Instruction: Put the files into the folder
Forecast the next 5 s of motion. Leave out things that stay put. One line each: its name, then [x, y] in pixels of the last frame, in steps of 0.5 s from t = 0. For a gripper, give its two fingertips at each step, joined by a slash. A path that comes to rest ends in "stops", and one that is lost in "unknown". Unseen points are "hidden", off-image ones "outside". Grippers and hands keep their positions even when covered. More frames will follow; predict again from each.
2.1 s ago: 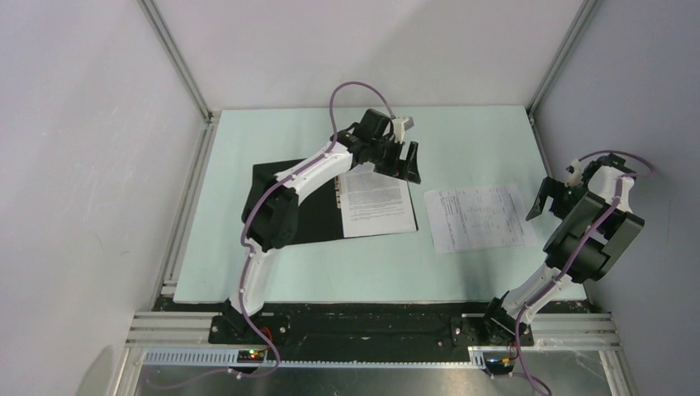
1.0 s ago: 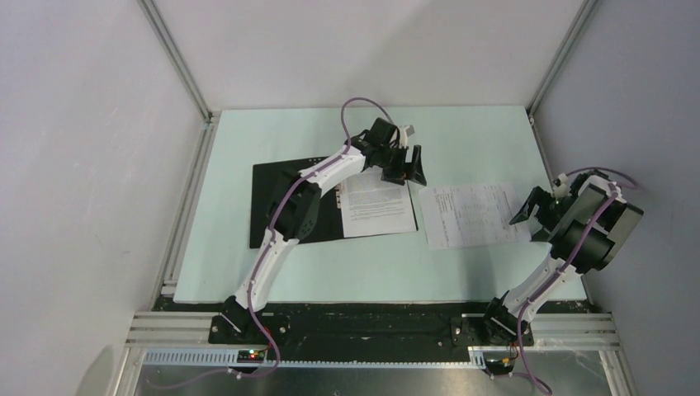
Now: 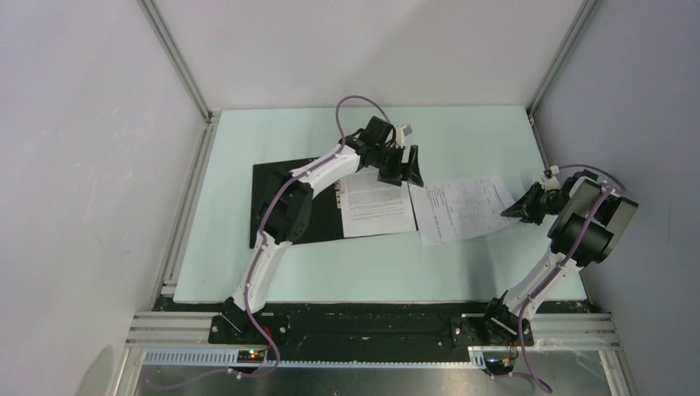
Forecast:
white printed form sheet: [464, 210] [481, 180] [450, 163] [421, 183] [400, 195] [385, 195] [376, 196] stops
robot's left gripper: [402, 184]/[422, 184] [382, 152]/[402, 156] [310, 154]/[334, 157] [292, 156]/[317, 163] [277, 157]/[304, 164] [274, 159]/[301, 166] stops
robot's right gripper: [503, 213]/[503, 214] [502, 161]/[502, 161] [451, 150]/[451, 150] [437, 183]/[437, 183] [417, 163]/[417, 163] [397, 163]/[397, 163] [390, 168]/[390, 168] [385, 160]/[385, 160] [384, 158]/[384, 158] [387, 164]/[387, 164] [387, 164]/[387, 164]

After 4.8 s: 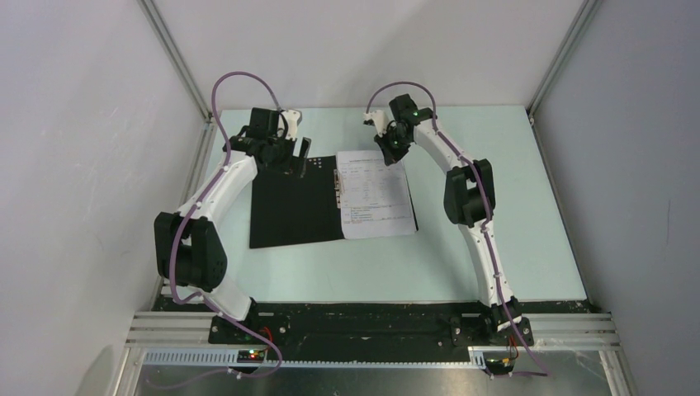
robot's left gripper: [276, 163]/[303, 170] [276, 163]/[303, 170] [276, 163]/[303, 170] [278, 163]/[306, 171] [282, 163]/[309, 172] [282, 164]/[309, 172] [282, 164]/[309, 172] [279, 163]/[307, 172] [285, 153]/[310, 156] [326, 161]/[340, 157] [331, 165]/[344, 159]
robot's right gripper: [387, 164]/[387, 164] [386, 164]/[388, 162] [384, 161]/[387, 159] [383, 159]/[383, 159] [382, 156]/[382, 156] [383, 156]/[383, 156] [381, 159]/[386, 155] [374, 152]/[394, 137] [377, 136]/[386, 129] [373, 188]/[373, 188] [376, 200]/[376, 200]

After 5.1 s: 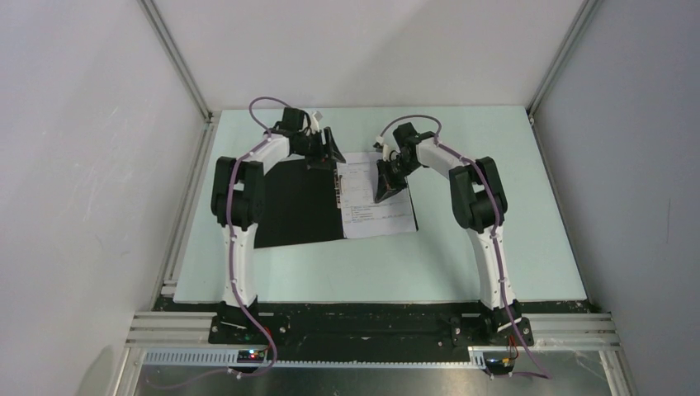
robot's left gripper: [331, 167]/[345, 161] [337, 171]/[348, 165] [339, 176]/[348, 169] [339, 183]/[349, 175] [319, 165]/[331, 158] [320, 176]/[329, 171] [329, 185]/[335, 181] stops
robot's right gripper: [376, 202]/[376, 202] [376, 203]/[376, 203] [375, 203]/[375, 203] [375, 202]/[375, 202] [363, 183]/[368, 184] [340, 187]/[345, 189] [339, 185]/[343, 188] [336, 190]/[341, 192] [331, 188]/[334, 191] stops

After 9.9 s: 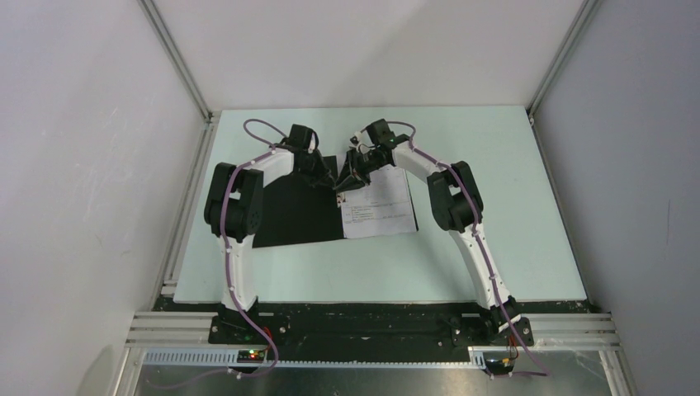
robot's left gripper: [332, 185]/[335, 183] [332, 185]/[335, 183] [332, 185]/[335, 183] [332, 185]/[335, 183] [332, 185]/[335, 183] [334, 185]/[337, 183] [338, 186]/[341, 184] [338, 186]/[341, 183] [323, 176]/[336, 167] [247, 204]/[266, 191] [243, 238]/[256, 223]
robot's right gripper: [334, 189]/[337, 192] [333, 190]/[336, 192] [339, 201]/[339, 202] [341, 206]/[341, 206] [341, 206]/[341, 206] [343, 207]/[343, 207] [343, 207]/[343, 207] [343, 202]/[346, 204] [360, 176]/[368, 180] [415, 172]/[434, 178] [413, 190]/[430, 199]

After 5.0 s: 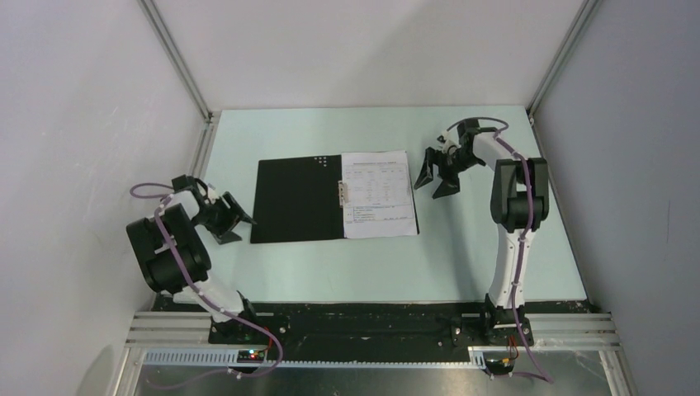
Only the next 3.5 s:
red folder with black interior: [335, 197] [339, 195] [339, 184] [358, 179] [370, 178] [374, 186] stops
robot's left gripper: [241, 238]/[254, 223] [264, 230]/[270, 217] [266, 191]/[276, 181] [310, 159]/[325, 158] [353, 156]/[368, 159] [370, 177]/[389, 180] [369, 174]/[390, 176] [276, 95]/[307, 97]
robot's right gripper: [415, 188]/[432, 197] [403, 188]/[419, 198] [399, 187]/[415, 196] [397, 186]/[412, 195] [399, 181]/[415, 191] [438, 164]/[452, 179] [447, 156]/[466, 167] [451, 106]/[480, 112]

